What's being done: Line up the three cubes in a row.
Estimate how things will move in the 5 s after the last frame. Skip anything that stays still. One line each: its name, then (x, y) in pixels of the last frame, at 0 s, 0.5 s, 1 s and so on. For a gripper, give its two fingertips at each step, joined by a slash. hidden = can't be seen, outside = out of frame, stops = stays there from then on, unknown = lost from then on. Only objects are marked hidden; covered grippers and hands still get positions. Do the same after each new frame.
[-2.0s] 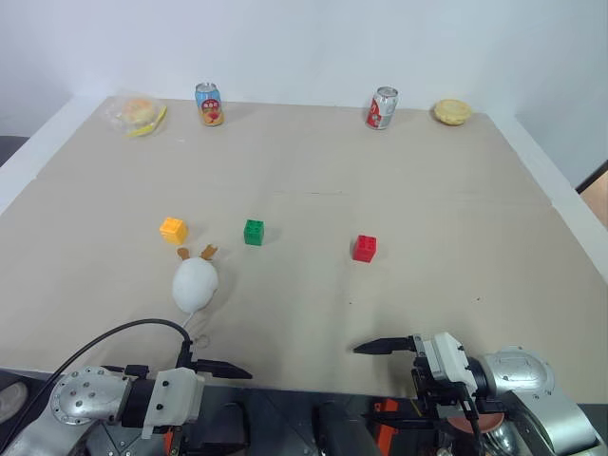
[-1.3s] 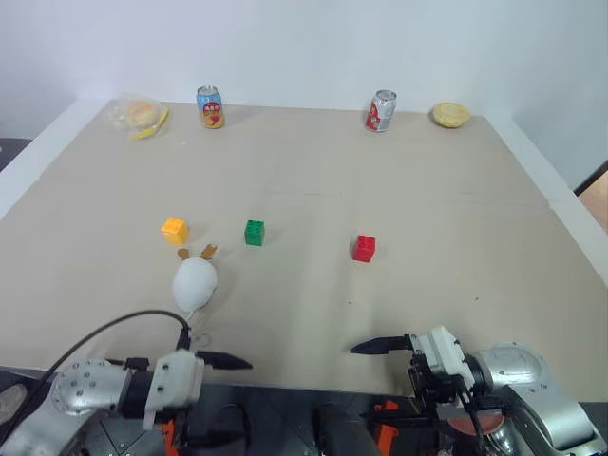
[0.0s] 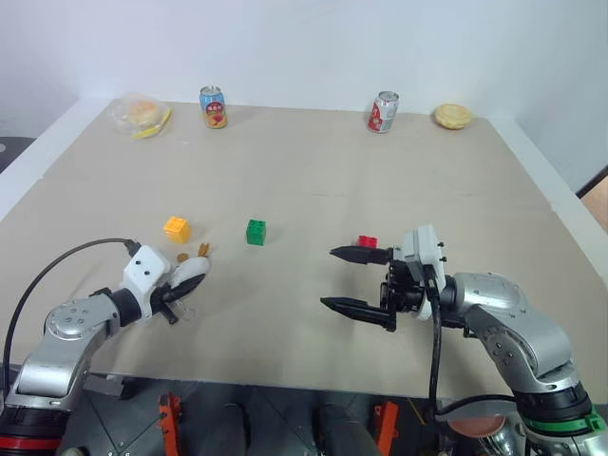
white plush toy: (188, 275) (165, 233) (107, 176) hidden (63, 241) (72, 237) stops
red cube: (364, 248) (364, 248) (364, 248) (364, 248) (364, 248) (363, 247) (360, 245) (354, 245) (333, 294) (335, 298) (335, 298)
left gripper: (188, 265)/(205, 275) (167, 225)/(181, 227) (80, 191)/(93, 188) (29, 222)/(55, 217) (79, 192)/(121, 195) (199, 173)/(238, 197) (256, 220)/(282, 257) (274, 240)/(292, 284) (270, 268)/(277, 317) (270, 249)/(286, 292) (218, 218)/(263, 222)
right gripper: (330, 252)/(320, 299) (329, 221)/(317, 270) (320, 193)/(305, 242) (316, 203)/(302, 250) (341, 200)/(327, 240) (368, 205)/(356, 235) (361, 227)/(349, 251) (353, 232)/(346, 251) (328, 280)/(327, 304) (321, 275)/(322, 321) (330, 222)/(320, 266)

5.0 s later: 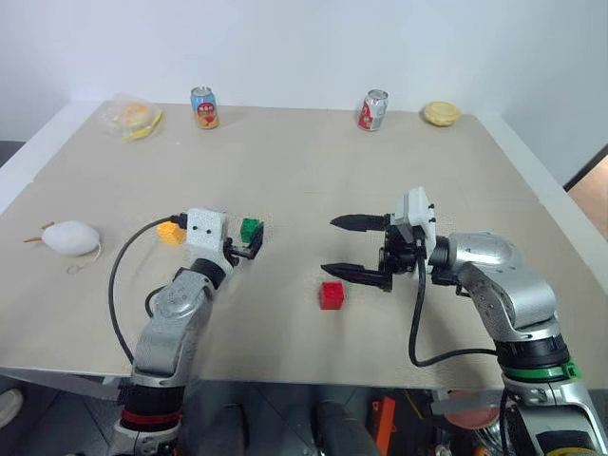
green cube: (254, 232) (254, 232) (260, 240) (287, 275) (283, 284) (279, 290) stops
yellow cube: (175, 229) (175, 229) (175, 229) (175, 229) (175, 229) (175, 229) (175, 229) (175, 229) (177, 229) (179, 228) (190, 231)
left gripper: (218, 218)/(263, 222) (231, 227)/(273, 230) (253, 233)/(272, 237) (288, 268)/(300, 285) (287, 276)/(294, 297) (288, 280)/(289, 305) (287, 262)/(286, 305) (183, 189)/(221, 204) (160, 206)/(201, 215) (163, 220)/(203, 229) (182, 224)/(207, 232)
right gripper: (330, 222)/(320, 266) (330, 201)/(316, 243) (330, 204)/(316, 246) (334, 215)/(322, 259) (345, 230)/(334, 275) (351, 237)/(341, 284) (349, 236)/(340, 284) (319, 200)/(304, 244) (305, 201)/(293, 245) (299, 200)/(288, 245) (303, 206)/(293, 251)

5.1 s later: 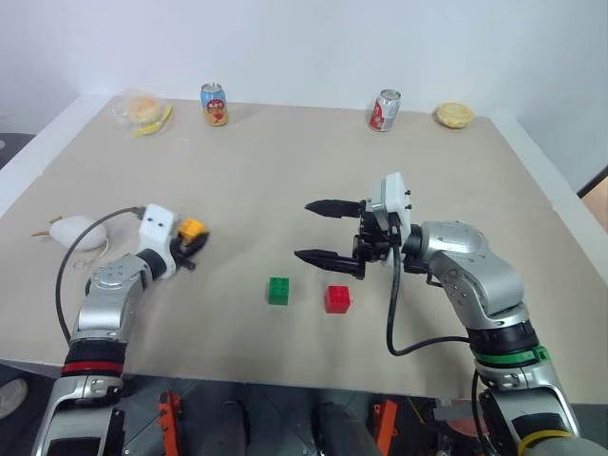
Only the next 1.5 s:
yellow cube: (192, 232) (217, 259) (217, 281) (219, 294)
left gripper: (186, 225)/(208, 233) (220, 252)/(232, 269) (228, 273)/(230, 297) (233, 283)/(229, 318)
right gripper: (304, 207)/(294, 252) (316, 223)/(308, 271) (325, 233)/(318, 282) (329, 238)/(323, 289)

